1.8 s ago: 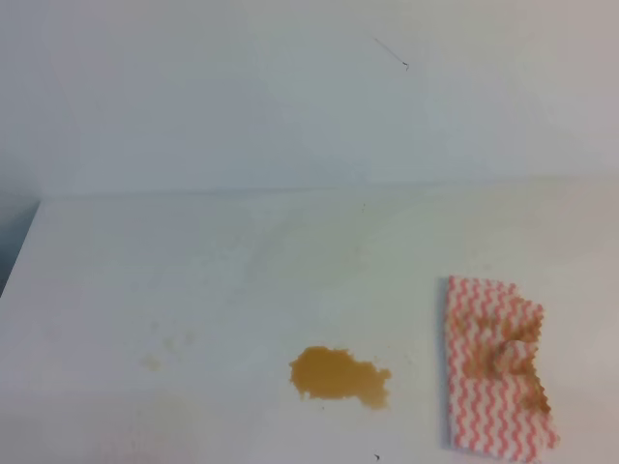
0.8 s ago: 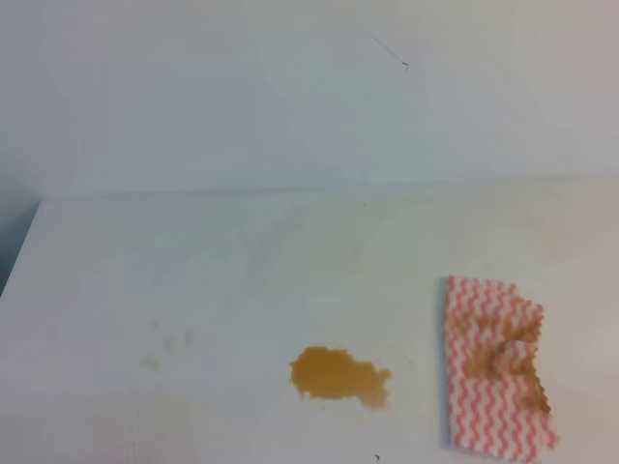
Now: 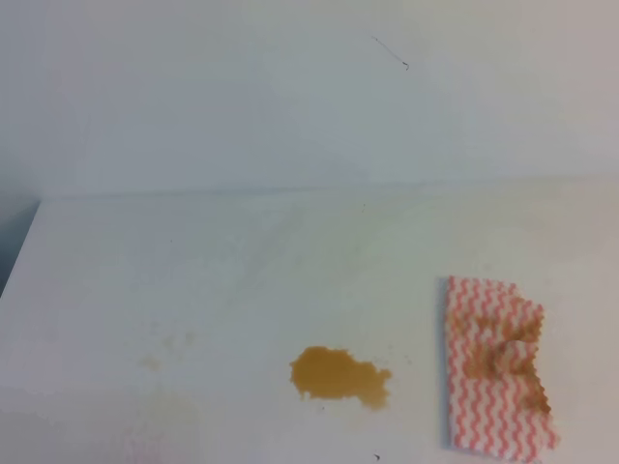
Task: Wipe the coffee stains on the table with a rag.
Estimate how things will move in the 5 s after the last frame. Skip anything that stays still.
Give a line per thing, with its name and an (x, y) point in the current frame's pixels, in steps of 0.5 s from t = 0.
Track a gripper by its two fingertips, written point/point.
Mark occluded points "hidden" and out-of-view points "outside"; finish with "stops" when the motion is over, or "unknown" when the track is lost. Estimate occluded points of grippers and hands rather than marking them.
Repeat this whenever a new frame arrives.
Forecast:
pink and white wavy striped rag: (496, 367) (496, 367) (496, 367) (496, 367) (496, 367) (496, 367) (489, 363) (451, 341) (348, 351) (274, 372) (292, 370)
robot's right gripper: outside outside outside outside (499, 357)/(539, 326) (458, 416)/(496, 385) (479, 428)/(491, 418) (433, 359)/(435, 358) (324, 325)/(326, 324) (274, 352)/(276, 352) (264, 340)/(300, 327)

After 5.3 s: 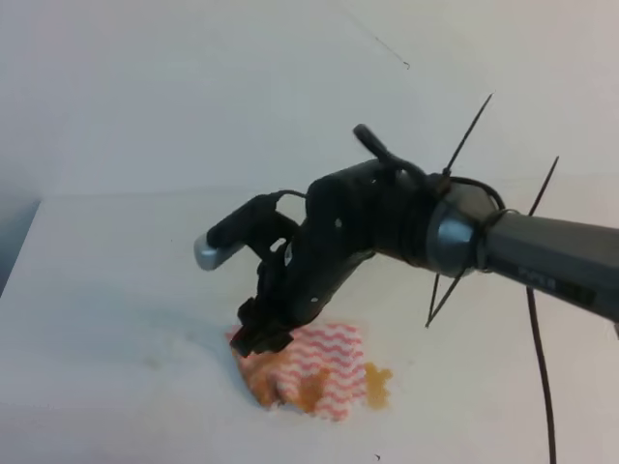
pink and white wavy striped rag: (303, 368) (313, 369) (365, 375) (400, 352) (435, 329) (449, 320) stops
robot's right gripper: (239, 353)/(285, 315) (267, 394)/(283, 373) (332, 384)/(334, 381) (411, 342)/(414, 340) (444, 278)/(460, 268) (462, 195)/(482, 183) (519, 113)/(520, 112) (511, 133)/(511, 133) (607, 30)/(608, 30) outside outside

